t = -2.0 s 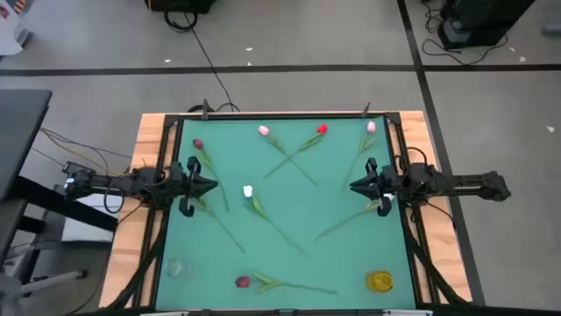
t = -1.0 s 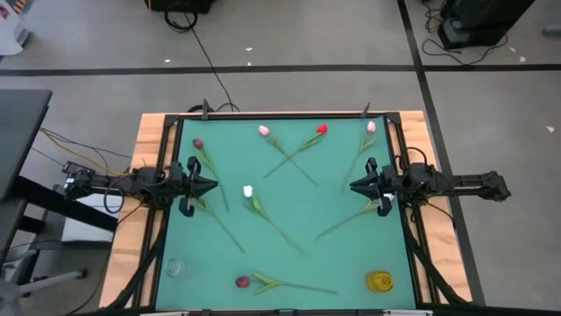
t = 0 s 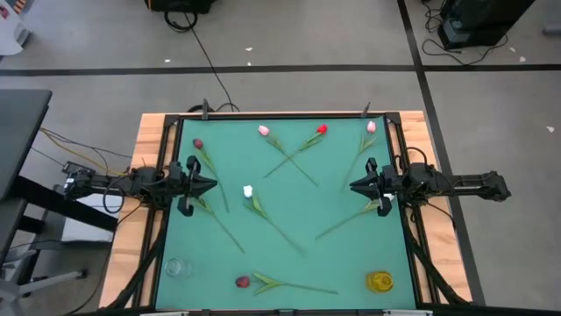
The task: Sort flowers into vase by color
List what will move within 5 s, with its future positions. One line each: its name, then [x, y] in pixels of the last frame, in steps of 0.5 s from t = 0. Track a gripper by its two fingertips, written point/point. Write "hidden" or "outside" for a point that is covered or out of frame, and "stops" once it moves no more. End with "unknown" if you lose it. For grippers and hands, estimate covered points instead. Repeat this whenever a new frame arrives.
white tulip: [358, 215] [358, 215] [358, 215] [358, 215] [358, 215] [358, 215] [358, 215] [358, 216] [358, 217] [354, 213] [334, 186]
robot's left gripper: [217, 183]/[217, 185] [217, 181]/[217, 183] [214, 166]/[214, 167] [217, 163]/[217, 164] [215, 151]/[216, 152] [214, 157]/[218, 161] [222, 164]/[226, 170] [224, 166]/[228, 172] [224, 165]/[228, 170] [225, 164]/[229, 169] [231, 164]/[234, 173]
robot's right gripper: [350, 188]/[350, 185] [350, 184]/[350, 181] [373, 151]/[372, 148] [363, 139]/[361, 140] [336, 125]/[336, 126] [309, 171]/[311, 173] [343, 211]/[349, 214] [363, 209]/[372, 214] [366, 206]/[372, 210] [365, 204]/[365, 204] [334, 176]/[334, 176]

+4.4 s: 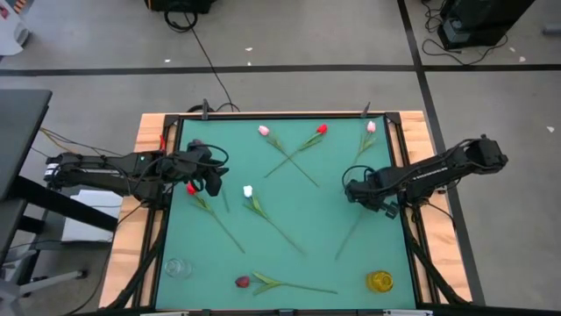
white tulip: [359, 219] [338, 191] [317, 164] [310, 154] [342, 191] [383, 236] [401, 256] [400, 263] [395, 271] [391, 279] [387, 279]
robot's left gripper: [224, 164]/[229, 169] [227, 163]/[231, 170] [242, 168]/[241, 181] [241, 157]/[239, 171] stops
robot's right gripper: [366, 206]/[367, 206] [340, 182]/[341, 183] [304, 150]/[304, 149] [305, 149]/[305, 148] [337, 189]/[337, 188] [386, 247]/[385, 246] [401, 259]/[400, 258] [393, 264]/[393, 263] [385, 273]/[384, 272] [390, 286]/[387, 280] [401, 286]/[393, 272]

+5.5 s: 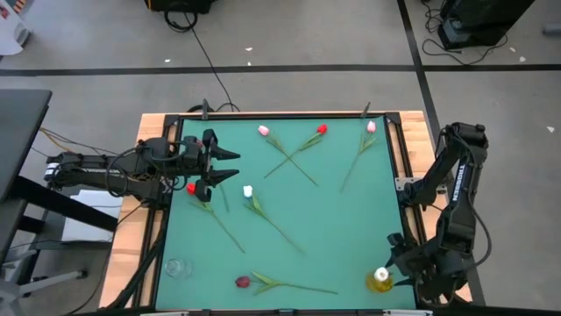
white tulip: [381, 276] [380, 278] [378, 278] [376, 279] [367, 273] [373, 267] [381, 281] [378, 281] [378, 279] [380, 267] [374, 259]
yellow glass vase: [379, 282] [378, 282] [377, 283] [375, 284] [375, 284] [376, 284] [377, 286] [377, 286] [377, 283] [377, 268] [376, 257]
robot's right gripper: [396, 286]/[386, 269] [391, 289]/[381, 270] [388, 291]/[380, 276] [386, 292]/[376, 275] [383, 288]/[377, 278] [386, 286]/[380, 276] [391, 297]/[380, 279] [388, 296]/[379, 281] [387, 293]/[380, 282] [385, 273]/[379, 262] [381, 262]/[376, 251]

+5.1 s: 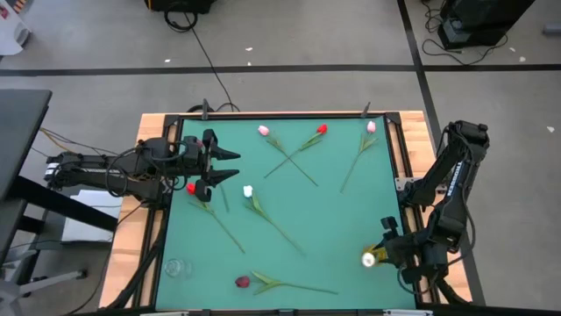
white tulip: [371, 257] [375, 242] stops
robot's left gripper: [241, 156]/[239, 171] [241, 156]/[239, 171] [241, 156]/[239, 171] [241, 156]/[239, 171] [240, 157]/[237, 169] [241, 152]/[240, 159] [246, 190]/[254, 189] [258, 215]/[266, 209] [258, 216]/[265, 210] [253, 214]/[260, 208] [248, 210]/[254, 205]
robot's right gripper: [379, 261]/[375, 250] [382, 263]/[376, 246] [389, 253]/[382, 235] [393, 222]/[384, 206] [362, 173]/[361, 162] [319, 170]/[324, 164] [315, 169]/[320, 162] [321, 178]/[325, 169] [323, 181]/[326, 171] stops

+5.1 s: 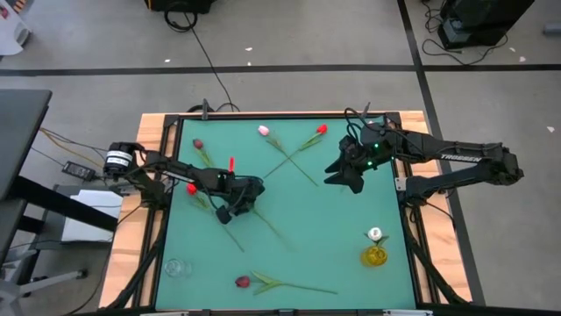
white tulip: [260, 214] [266, 205] [285, 179] [298, 162] [301, 163] [309, 162] [339, 164] [369, 195] [396, 215] [401, 227] [398, 235]
robot's left gripper: [248, 210]/[253, 206] [255, 202]/[255, 201] [285, 164]/[285, 164] [300, 153]/[301, 153] [303, 155]/[303, 156] [303, 151]/[303, 154] [284, 152]/[285, 163] [274, 163]/[275, 174] [279, 163]/[282, 174] [285, 162]/[288, 172] [286, 160]/[289, 170]
robot's right gripper: [325, 183]/[325, 173] [324, 181]/[324, 173] [322, 179]/[321, 171] [313, 173]/[313, 162] [304, 168]/[304, 161] [305, 162]/[305, 162] [343, 164]/[343, 164] [372, 200]/[372, 200] [396, 217]/[396, 217] [398, 227]/[398, 227] [394, 237]/[394, 237]

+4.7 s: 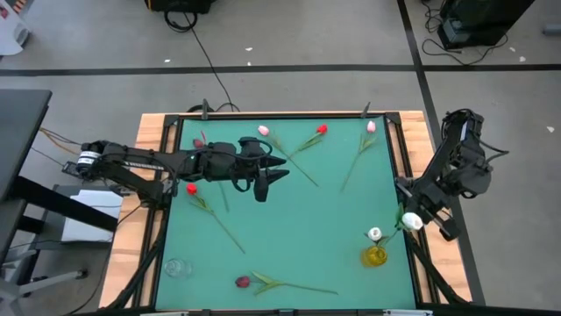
white tulip: [401, 230] [396, 238] [390, 253] [388, 270] stops
dark purple tulip: [211, 171] [211, 171] [211, 171] [211, 171] [211, 171] [211, 171] [211, 171] [211, 171] [213, 170] [254, 151] [289, 155]
robot's left gripper: [286, 161]/[289, 171] [286, 160]/[289, 170] [286, 160]/[289, 170] [284, 159]/[288, 168] [240, 164]/[249, 166] [215, 141]/[225, 141] [212, 155]/[222, 154] [208, 166]/[217, 164] [213, 166]/[213, 166] [264, 148]/[264, 149] [293, 160]/[293, 161]
robot's right gripper: [397, 229]/[397, 229] [394, 237]/[394, 237] [396, 246]/[389, 239] [409, 237]/[397, 229] [392, 197]/[383, 190] [364, 179]/[362, 174] [354, 184]/[353, 179] [351, 183]/[352, 177] [348, 178]/[349, 175] [336, 185]/[338, 178] [310, 187]/[313, 178]

